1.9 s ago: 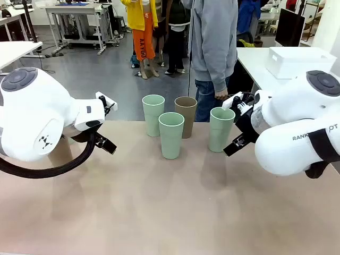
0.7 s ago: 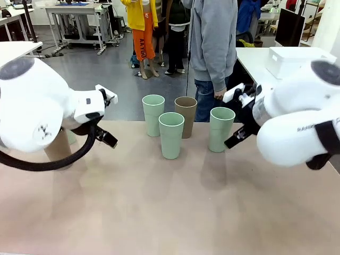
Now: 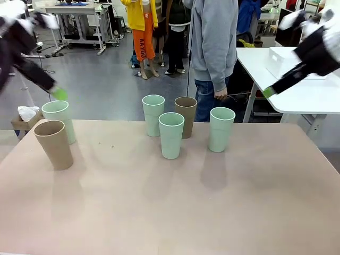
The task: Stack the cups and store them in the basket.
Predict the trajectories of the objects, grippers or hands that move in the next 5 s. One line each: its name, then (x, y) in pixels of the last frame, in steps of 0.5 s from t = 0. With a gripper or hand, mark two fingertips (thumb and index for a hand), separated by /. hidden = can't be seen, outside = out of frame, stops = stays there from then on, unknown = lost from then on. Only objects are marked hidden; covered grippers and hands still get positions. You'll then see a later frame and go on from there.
hand on the left: outside outside outside outside outside outside outside (181, 97)/(177, 99) (151, 105)/(148, 107) (143, 114)/(141, 115) (142, 115)/(139, 117)
hand on the right: (215, 97)/(218, 99) (216, 97)/(219, 99) (216, 97)/(219, 99) (216, 98)/(219, 100) (216, 98)/(219, 100) (215, 97)/(218, 99) outside outside (208, 96)/(209, 97) (204, 108)/(206, 109) (203, 110)/(205, 111)
robot's left gripper: (60, 98)/(50, 90) outside outside outside stops
robot's right gripper: (285, 82)/(268, 94) (337, 79)/(332, 92) outside outside outside stops

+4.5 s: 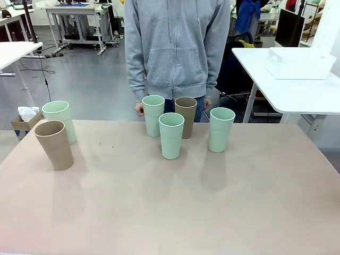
hand on the right: (204, 108)/(206, 109) (203, 110)/(205, 111) (201, 111)/(203, 112) (200, 112)/(202, 113) (200, 112)/(203, 113) (201, 113)/(203, 114) stops
robot's left gripper: outside outside outside outside outside outside outside outside outside outside/(11, 114) (9, 133)/(21, 123)
robot's right gripper: outside outside outside outside outside (314, 82)/(316, 92) (268, 95)/(269, 104) (258, 105)/(257, 116) (261, 101)/(260, 112) (248, 110)/(250, 119) (243, 121)/(245, 132)

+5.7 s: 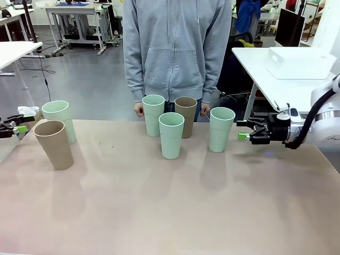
robot's left gripper: (28, 129)/(35, 119) (41, 125)/(47, 114) (39, 125)/(45, 114) (41, 124)/(46, 113) (46, 128)/(52, 116) (49, 129)/(55, 117) (52, 131)/(59, 119) (54, 132)/(60, 120) (55, 132)/(62, 121) (59, 134)/(66, 122) (60, 134)/(67, 123)
robot's right gripper: (235, 125)/(237, 135) (236, 123)/(237, 133) (236, 124)/(237, 134) (228, 126)/(229, 136) (226, 125)/(227, 135) (226, 124)/(227, 134) (225, 124)/(227, 134) (223, 125)/(225, 134) (220, 126)/(223, 135) (214, 128)/(217, 138) (213, 129)/(216, 138)

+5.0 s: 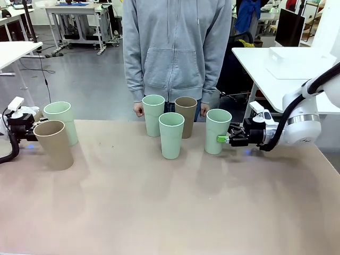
green plastic cup: (62, 123) (62, 123) (63, 124) (63, 124) (63, 124) (63, 124) (63, 124) (63, 123) (63, 123) (60, 114) (52, 90)
green plastic cup: (217, 131) (216, 132) (216, 132) (215, 132) (214, 133) (213, 133) (213, 133) (213, 133) (213, 133) (217, 126) (228, 109)
robot's left gripper: (60, 134)/(67, 123) (64, 134)/(71, 123) (68, 134)/(75, 123) (68, 134)/(75, 123) (68, 134)/(75, 123) (69, 134)/(75, 123) (70, 134)/(75, 123) (73, 130)/(76, 125) (70, 133)/(75, 123) (69, 131)/(73, 122) (62, 101)/(65, 92)
robot's right gripper: (213, 129)/(216, 138) (212, 130)/(215, 139) (210, 130)/(214, 139) (209, 130)/(212, 139) (206, 130)/(209, 140) (204, 132)/(207, 141) (203, 131)/(205, 139) (202, 132)/(203, 137) (203, 131)/(205, 139) (204, 129)/(207, 137) (216, 109)/(218, 117)

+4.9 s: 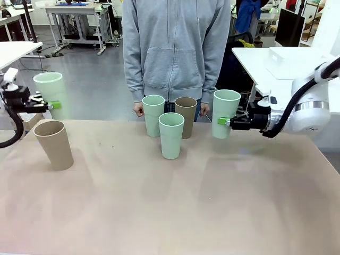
green plastic cup: (53, 96) (48, 66) (44, 65) (59, 93) (68, 111) (70, 118) (72, 126) (75, 132) (81, 133) stops
green plastic cup: (225, 113) (239, 95) (258, 96) (261, 109) (262, 117) (261, 121) (260, 124) (262, 127) (268, 126) stops
robot's left gripper: (62, 108)/(66, 99) (60, 78)/(62, 70) (56, 75)/(61, 67) (73, 112)/(78, 99) (80, 123)/(85, 110) (79, 122)/(84, 109) (83, 137)/(89, 122) (84, 148)/(91, 132) (90, 149)/(96, 133) stops
robot's right gripper: (213, 113)/(216, 121) (227, 94)/(229, 103) (244, 94)/(245, 104) (248, 109)/(249, 121) (247, 114)/(249, 127) (247, 114)/(249, 127) (242, 125)/(245, 136) (245, 124)/(250, 136) (251, 124)/(257, 136) stops

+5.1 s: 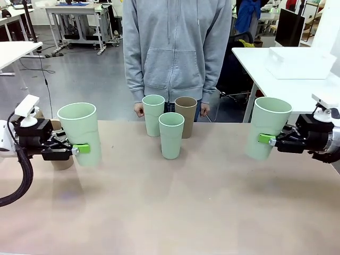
brown plastic cup: (55, 145) (55, 145) (55, 145) (55, 144) (60, 130) (72, 66) (63, 19) (72, 51) (73, 72) (65, 80) (76, 116)
brown plastic cup: (185, 117) (185, 117) (185, 117) (185, 117) (189, 108) (217, 64) (270, 29) (284, 65) (285, 72) (281, 88) (273, 111)
hand on the left: (143, 114)/(140, 116) (134, 111)/(128, 112) (91, 102)/(72, 99) (57, 117)/(36, 117) (68, 111)/(41, 107) (83, 49)/(50, 40) (82, 8)/(43, 5) (93, 30)/(44, 30) (95, 50)/(44, 46) (84, 58)/(35, 55) (96, 98)/(48, 97)
hand on the right: (201, 115)/(204, 116) (200, 111)/(205, 114) (192, 97)/(207, 107) (176, 96)/(191, 100) (183, 89)/(197, 92) (202, 52)/(222, 56) outside (265, 42)/(312, 44) (266, 48)/(315, 51) (264, 65)/(311, 69) (256, 92)/(300, 96)

